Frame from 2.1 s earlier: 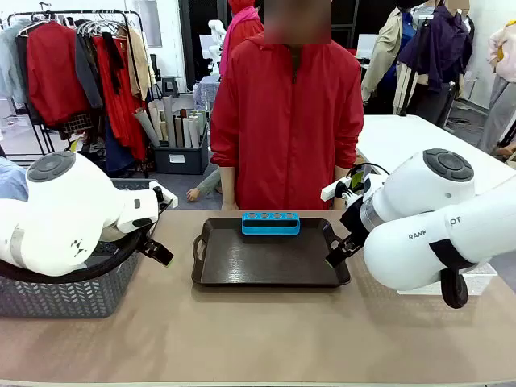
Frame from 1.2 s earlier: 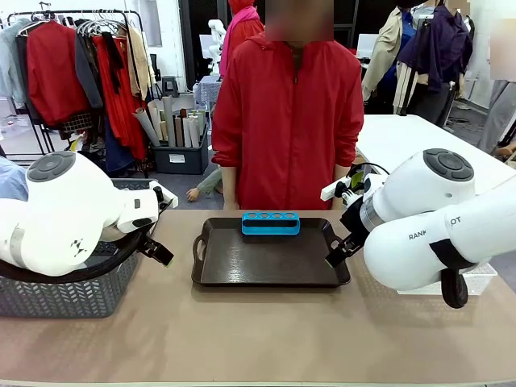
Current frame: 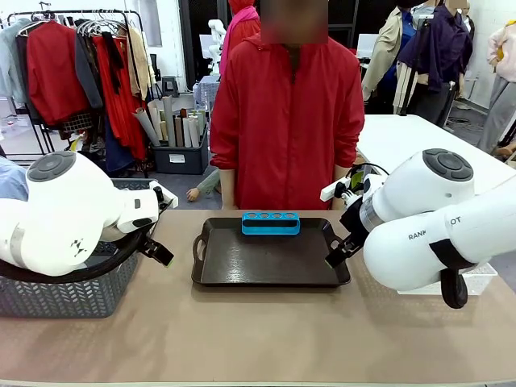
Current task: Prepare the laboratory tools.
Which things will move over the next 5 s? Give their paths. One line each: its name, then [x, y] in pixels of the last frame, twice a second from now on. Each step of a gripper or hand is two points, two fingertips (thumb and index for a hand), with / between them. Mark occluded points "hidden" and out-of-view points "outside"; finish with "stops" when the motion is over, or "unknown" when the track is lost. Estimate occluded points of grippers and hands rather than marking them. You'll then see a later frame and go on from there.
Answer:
robot's left gripper: [170, 266]/[144, 250] [177, 268]/[154, 251] [167, 225]/[150, 208] [154, 186]/[140, 170] [142, 154]/[126, 139] [141, 153]/[125, 137] [135, 149]/[121, 136] [121, 134]/[110, 122] [121, 119]/[110, 105] stops
robot's right gripper: [352, 248]/[327, 266] [335, 255]/[310, 272] [334, 220]/[310, 235] [349, 166]/[328, 175] [367, 134]/[347, 140] [368, 132]/[347, 137] [381, 127]/[365, 134] [399, 109]/[386, 117] [403, 100]/[391, 106] stops

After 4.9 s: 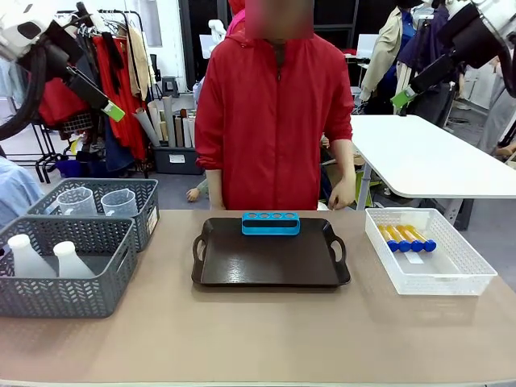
yellow test tube with blue cap: [420, 238] [420, 238] [420, 238] [418, 231] [400, 196] [302, 132] [270, 79] [263, 42] [259, 17] [264, 30] [281, 114]
translucent white conical flask: [75, 272] [75, 272] [75, 272] [75, 272] [75, 272] [75, 272] [75, 272] [75, 272] [75, 272] [77, 272] [73, 258]
human hand on the right: [331, 206]/[336, 210] [389, 205]/[403, 206] [414, 231]/[431, 238] [417, 233]/[432, 238] [396, 191]/[409, 189] [307, 117]/[304, 110] [276, 62]/[270, 54] [269, 26]/[261, 21] [267, 8]/[258, 6] [272, 13]/[263, 8] [285, 97]/[279, 92]
robot's left gripper: [122, 118]/[110, 104] [122, 118]/[110, 104] [122, 118]/[110, 104] [121, 128]/[109, 114] [102, 156]/[82, 143] [83, 202]/[52, 190] [78, 234]/[43, 226] [80, 251]/[45, 244] [83, 261]/[49, 255] [80, 257]/[59, 252] [76, 255]/[61, 252]

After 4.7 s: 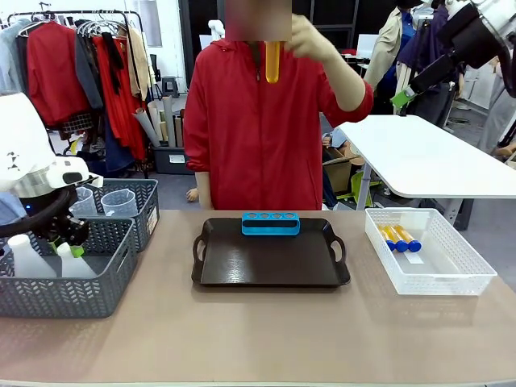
yellow test tube with blue cap: [272, 57] [287, 151] [291, 199] [290, 211] stops
yellow test tube with blue cap: [407, 238] [407, 238] [407, 238] [407, 238] [407, 238] [407, 238] [407, 238] [409, 235] [411, 232] [415, 223] [360, 148]
translucent white conical flask: [77, 273] [71, 249] [67, 194] [74, 135] [96, 103] [93, 106] [165, 109] [211, 126] [251, 147] [273, 156] [283, 168]
human hand on the right: [278, 38]/[271, 31] [290, 136]/[285, 132] [294, 186]/[289, 183] [299, 193]/[300, 194] [314, 187]/[331, 195] [318, 185]/[333, 193] [378, 209]/[393, 209] [396, 218]/[412, 217] [403, 223]/[420, 223] [409, 217]/[426, 218] [361, 137]/[366, 134]
robot's left gripper: [78, 257]/[62, 253] [73, 244]/[58, 241] [55, 169]/[41, 164] [73, 93]/[60, 86] [89, 79]/[78, 72] [87, 82]/[76, 75] [160, 85]/[152, 79] [232, 104]/[226, 97] [274, 135]/[270, 126] [277, 139]/[274, 130] [281, 147]/[278, 139]

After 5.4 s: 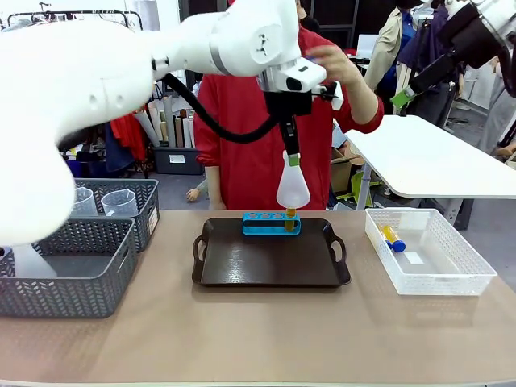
yellow test tube with blue cap: [305, 77] [277, 6] [273, 4] [276, 3] [277, 3] [276, 5] [268, 10] hidden [274, 168] [279, 202] [277, 212]
translucent white conical flask: [293, 181] [307, 202] [310, 221] [308, 235] [307, 244] stops
human hand on the right: [313, 62]/[306, 54] [284, 0]/[275, 0] outside outside outside outside [276, 13]/[267, 11] [274, 81]/[266, 74] [280, 156]/[274, 152] [284, 190]/[278, 189] [288, 197]/[286, 198]
robot's left gripper: [299, 167]/[297, 159] [313, 188]/[312, 179] [318, 208]/[319, 199] [316, 223]/[317, 214] [317, 233]/[317, 225] [314, 232]/[316, 221] [313, 221]/[314, 204] [313, 203]/[311, 187] [297, 173]/[289, 158] [258, 156]/[242, 144] [182, 187]/[161, 173]

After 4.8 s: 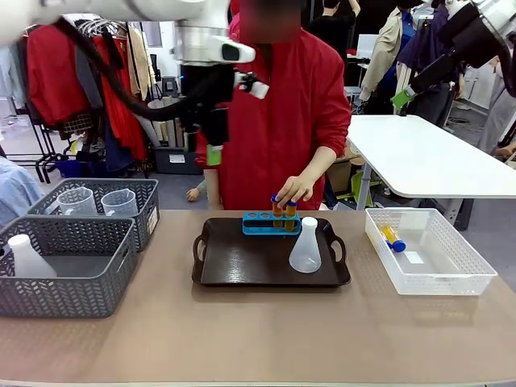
yellow test tube with blue cap: [393, 239] [393, 239] [393, 239] [393, 239] [397, 226] [330, 150] [291, 86] [268, 26] [263, 8] [261, 6] [260, 80]
human hand on the right: [282, 199]/[276, 198] [296, 193]/[302, 197] [309, 188]/[327, 195] [376, 225]/[392, 231] [395, 226]/[410, 228] [334, 139]/[334, 134] [296, 70]/[291, 62] [275, 11]/[268, 9] [271, 0]/[263, 0] [270, 0]/[261, 0] [263, 60]/[255, 52]
robot's left gripper: [211, 168]/[192, 156] [155, 211]/[130, 198] [158, 211]/[134, 196] [151, 205]/[122, 194] [130, 187]/[97, 182] [132, 187]/[99, 182] [128, 180]/[94, 174] [87, 153]/[49, 151] [75, 161]/[38, 161] [79, 166]/[42, 166] [81, 186]/[47, 185]

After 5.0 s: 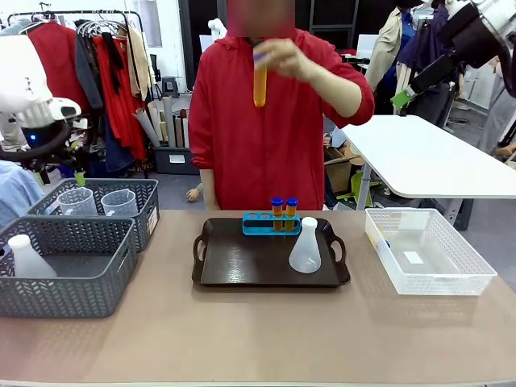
yellow test tube with blue cap: [260, 80] [265, 185] [266, 207] [266, 211] stops
yellow test tube with blue cap: [381, 238] [381, 238] [381, 238] [381, 238] [381, 238] [383, 238] [380, 228] [357, 181] [329, 127] [292, 63] [263, 9]
clear plastic measuring cup: [77, 207] [77, 207] [77, 207] [77, 207] [77, 207] [77, 207] [76, 204] [71, 193] [62, 168] [48, 121] [36, 75]
human hand on the right: [263, 60]/[255, 52] [268, 173]/[263, 169] [279, 192]/[278, 192] [300, 185]/[310, 191] [328, 179]/[347, 190] [361, 216]/[379, 226] [378, 228]/[393, 234] [360, 177]/[366, 172] [335, 119]/[333, 110] [299, 53]/[294, 49] [271, 0]/[262, 0]
robot's left gripper: [81, 186]/[47, 185] [80, 205]/[48, 203] [82, 213]/[52, 211] [83, 215]/[53, 213] [84, 217]/[55, 215] [77, 220]/[59, 218] [70, 220]/[65, 220] [69, 217]/[64, 217] [51, 181]/[45, 181] [32, 129]/[26, 128] [16, 77]/[11, 76]

